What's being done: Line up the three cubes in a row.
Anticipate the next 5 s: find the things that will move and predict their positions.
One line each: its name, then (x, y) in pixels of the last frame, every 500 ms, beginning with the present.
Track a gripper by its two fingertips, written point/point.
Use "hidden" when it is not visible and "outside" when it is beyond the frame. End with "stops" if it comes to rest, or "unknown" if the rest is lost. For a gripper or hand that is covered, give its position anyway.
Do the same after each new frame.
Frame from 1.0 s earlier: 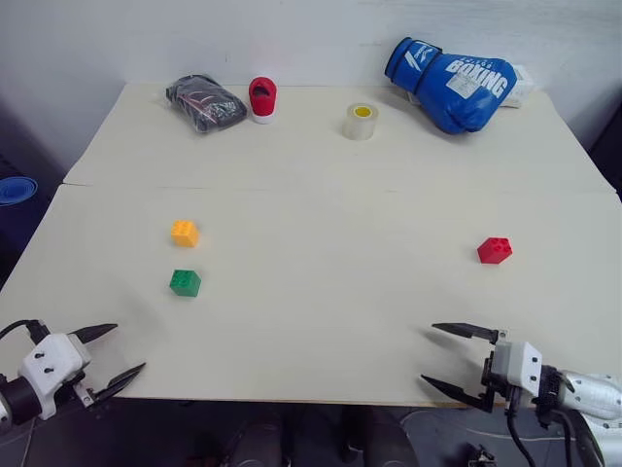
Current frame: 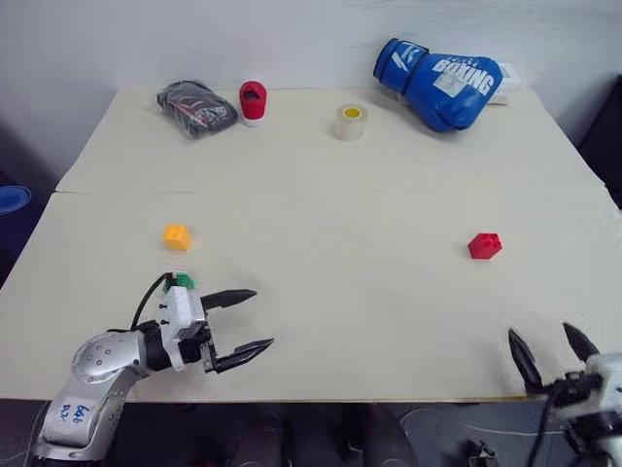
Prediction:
red cube: (485, 246) (493, 249) (487, 251) (420, 300) (401, 306) (400, 305) (405, 306) stops
green cube: (179, 285) (184, 283) (185, 283) (185, 283) (183, 284) (183, 284) (190, 281) (190, 281) (194, 274) (294, 289) (333, 311)
yellow cube: (177, 237) (183, 234) (185, 233) (185, 233) (182, 234) (182, 234) (190, 232) stops
left gripper: (258, 293)/(274, 340) (266, 302)/(281, 349) (267, 301)/(283, 348) (258, 306)/(271, 355) (195, 319)/(219, 357) (100, 336)/(141, 355) (95, 325)/(140, 329) (158, 281)/(202, 279) (180, 275)/(211, 269) (290, 278)/(302, 303) (335, 301)/(339, 325)
right gripper: (564, 323)/(510, 329) (527, 248)/(481, 249) (491, 233)/(472, 239) (407, 285)/(407, 307) (402, 284)/(399, 317) (427, 269)/(416, 317) (428, 281)/(417, 331) (430, 301)/(420, 349) (434, 308)/(422, 355) (468, 317)/(456, 364) (470, 306)/(454, 361)

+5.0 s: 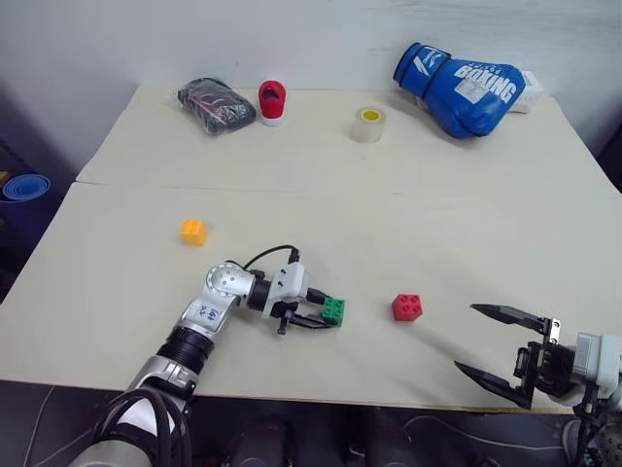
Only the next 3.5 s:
green cube: (333, 311) (336, 302) (335, 302) (343, 302) (335, 302) stops
yellow cube: (193, 232) (193, 232) (191, 233) (202, 228) (189, 232) (189, 232) (230, 277) (255, 300)
left gripper: (335, 301)/(339, 325) (335, 287)/(339, 320) (229, 285)/(241, 320) (70, 295)/(117, 296) (163, 209)/(202, 214) (178, 223)/(200, 225) (234, 263)/(239, 285) (263, 288)/(261, 310)
right gripper: (470, 306)/(454, 361) (454, 291)/(437, 344) (448, 270)/(429, 323) (421, 256)/(397, 307) (420, 257)/(394, 305) (426, 262)/(398, 308) (442, 269)/(417, 316) (447, 271)/(424, 319)

